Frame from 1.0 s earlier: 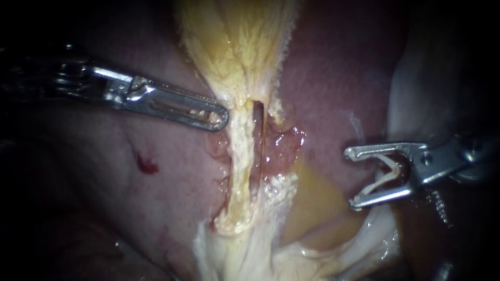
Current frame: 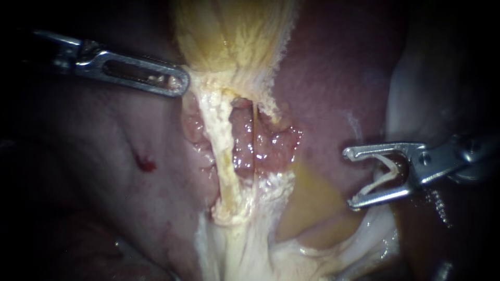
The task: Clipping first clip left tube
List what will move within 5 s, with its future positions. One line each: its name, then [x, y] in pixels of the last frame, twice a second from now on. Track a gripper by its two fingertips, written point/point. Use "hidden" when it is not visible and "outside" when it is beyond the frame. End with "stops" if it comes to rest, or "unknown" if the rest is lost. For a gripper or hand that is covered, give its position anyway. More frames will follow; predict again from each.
white surgical clip: [378, 174] [352, 172] [303, 171] [267, 174] [262, 175] [251, 180] [232, 189] [215, 195] [217, 200] [220, 215] [221, 218]
thick whitish tube (cystic duct): [223, 154] [221, 153] [223, 154] [224, 155] [224, 155] [222, 155] [216, 155] [215, 155] [215, 157] [213, 163] [214, 164]
right gripper: [344, 153]/[348, 204] [319, 151]/[322, 202] [274, 153]/[273, 201] [242, 157]/[238, 202] [237, 156]/[234, 199] [227, 165]/[224, 206] [206, 176]/[206, 218] [185, 182]/[189, 222] [186, 187]/[192, 228] [187, 202]/[196, 246] [188, 206]/[197, 251]

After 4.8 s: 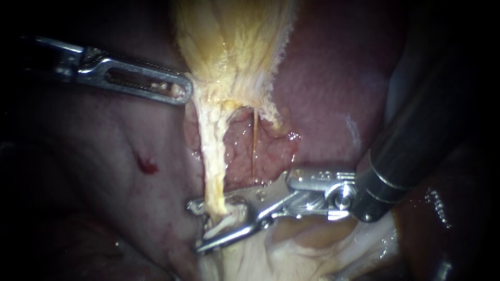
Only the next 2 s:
right gripper: [187, 205]/[197, 250] [188, 207]/[198, 252] [187, 213]/[193, 238] [186, 219]/[190, 227] [191, 221]/[195, 229]

